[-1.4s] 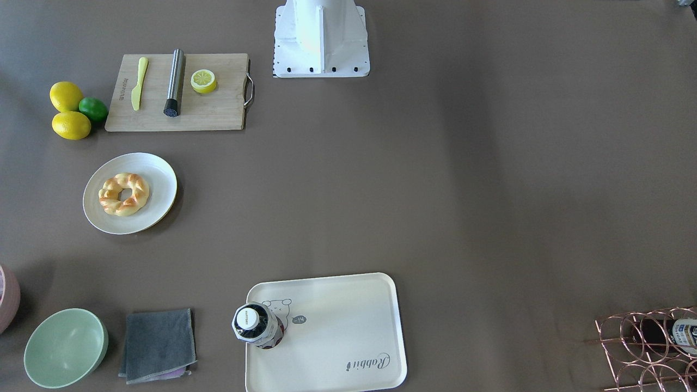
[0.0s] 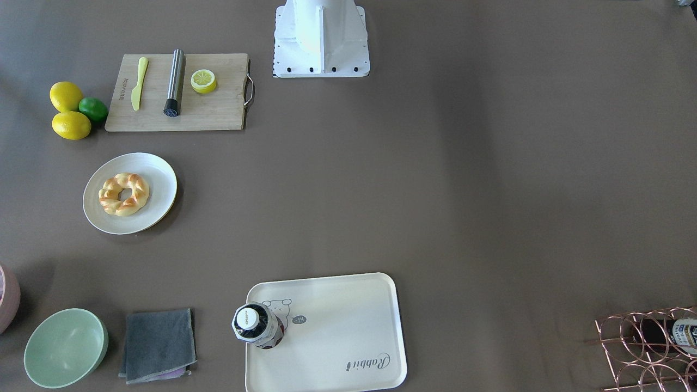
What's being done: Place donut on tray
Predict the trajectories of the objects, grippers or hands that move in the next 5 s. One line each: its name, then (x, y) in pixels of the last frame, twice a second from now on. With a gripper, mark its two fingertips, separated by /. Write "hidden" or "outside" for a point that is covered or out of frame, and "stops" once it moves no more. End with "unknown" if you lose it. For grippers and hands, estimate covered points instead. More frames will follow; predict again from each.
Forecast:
white round plate: (130, 193) (130, 193) (130, 193) (130, 193) (130, 193) (130, 193) (130, 193) (130, 194) (134, 199) (149, 198) (188, 185)
golden twisted donut: (124, 194) (124, 194) (124, 194) (124, 194) (124, 194) (124, 194) (124, 194) (125, 194) (128, 197) (143, 195) (181, 182)
robot's right gripper: outside outside outside outside (52, 174)/(11, 176) (79, 195)/(41, 199) (90, 203)/(64, 205) (93, 204)/(74, 205) (88, 204)/(87, 204) (97, 204)/(95, 204) (118, 199)/(117, 199)

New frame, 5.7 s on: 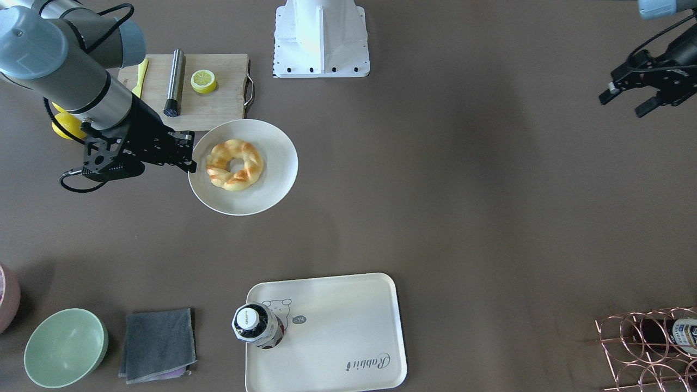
white round plate: (243, 167) (268, 155) (293, 144) (312, 132) (316, 118) (319, 121) (322, 134) (324, 146) (333, 196) (345, 264) (358, 332)
golden twisted donut: (234, 164) (259, 154) (284, 143) (303, 131) (308, 117) (309, 122) (308, 136) (307, 151) (317, 204) (332, 276) (347, 347)
robot's left gripper: (636, 113)/(602, 102) (485, 120)/(452, 107) (393, 112)/(360, 100) (378, 117)/(347, 108) (377, 118)/(349, 110) (367, 117)/(357, 114) (363, 115)/(360, 114) (364, 128)/(361, 127) (369, 197)/(367, 197) (388, 260)/(387, 262) (375, 296)/(374, 298)
robot's right gripper: (195, 169)/(194, 169) (241, 156)/(240, 157) (260, 144)/(259, 144) (263, 131)/(262, 132) (268, 115)/(267, 115) (274, 111)/(272, 111) (274, 110)/(271, 111) (284, 103)/(250, 107) (266, 100)/(224, 104) (237, 99)/(197, 102) (214, 106)/(174, 107)

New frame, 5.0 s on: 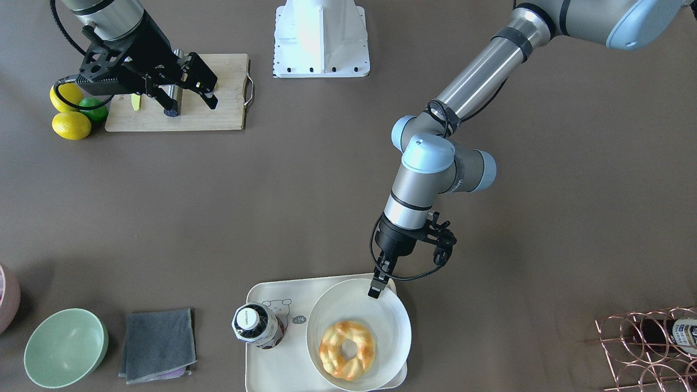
white round plate: (358, 334) (352, 336) (346, 338) stops
golden twisted donut: (347, 350) (341, 351) (335, 353) stops
robot's left gripper: (375, 296)/(374, 298) (359, 305)/(358, 307) (358, 304)/(356, 307) (368, 285)/(362, 298) (436, 225)/(426, 237) (558, 151)/(542, 153) (675, 122)/(654, 116) outside outside outside outside
robot's right gripper: (214, 106)/(173, 107) (207, 111)/(167, 112) (192, 117)/(151, 119) (127, 131)/(81, 136) (47, 145)/outside outside outside outside outside stops

